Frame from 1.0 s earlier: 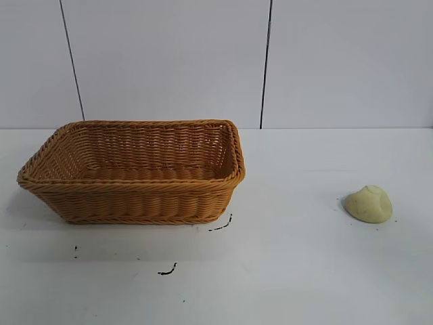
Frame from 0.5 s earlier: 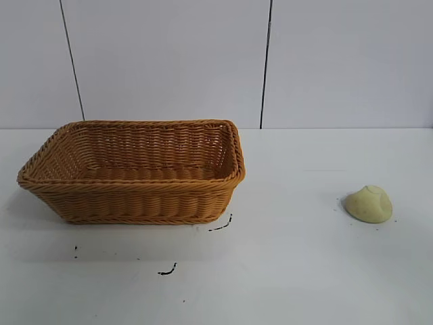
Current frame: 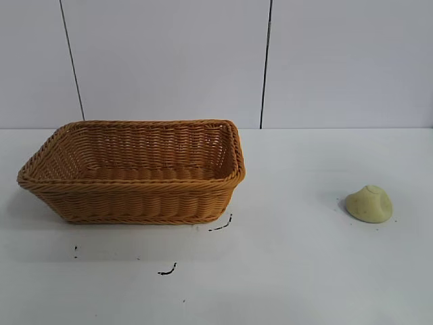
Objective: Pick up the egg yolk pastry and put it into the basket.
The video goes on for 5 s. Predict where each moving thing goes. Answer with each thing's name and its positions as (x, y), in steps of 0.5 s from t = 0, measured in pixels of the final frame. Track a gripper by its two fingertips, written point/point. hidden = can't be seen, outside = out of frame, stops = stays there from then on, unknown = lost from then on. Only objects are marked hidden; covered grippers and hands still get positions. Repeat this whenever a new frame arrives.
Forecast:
pale yellow egg yolk pastry: (369, 204) (369, 204) (369, 204) (369, 204) (369, 204) (369, 204) (372, 202) (376, 145) (373, 83) (304, 74) (197, 81)
robot's right gripper: outside outside (382, 109)/(423, 110) (356, 173)/(393, 174) (349, 202)/(385, 203) (349, 207)/(383, 207) (361, 208)/(374, 208) (369, 134)/(381, 134) (364, 78)/(376, 78) (290, 81)/(301, 80) (178, 86)/(190, 84)

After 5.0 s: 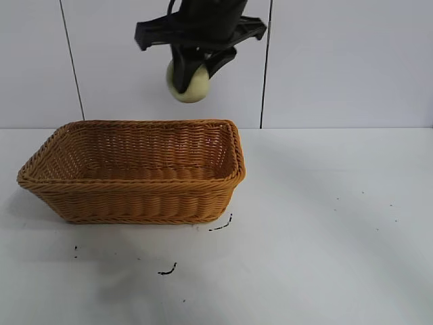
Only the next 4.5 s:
pale yellow egg yolk pastry: (188, 81) (166, 154) (165, 170) stops
robot's right gripper: (172, 91)/(184, 89) (155, 159)/(166, 156) (148, 174)/(176, 166) (181, 85)/(211, 82) (290, 77)/(319, 76) (350, 73)/(380, 75) (409, 96)/outside outside outside outside

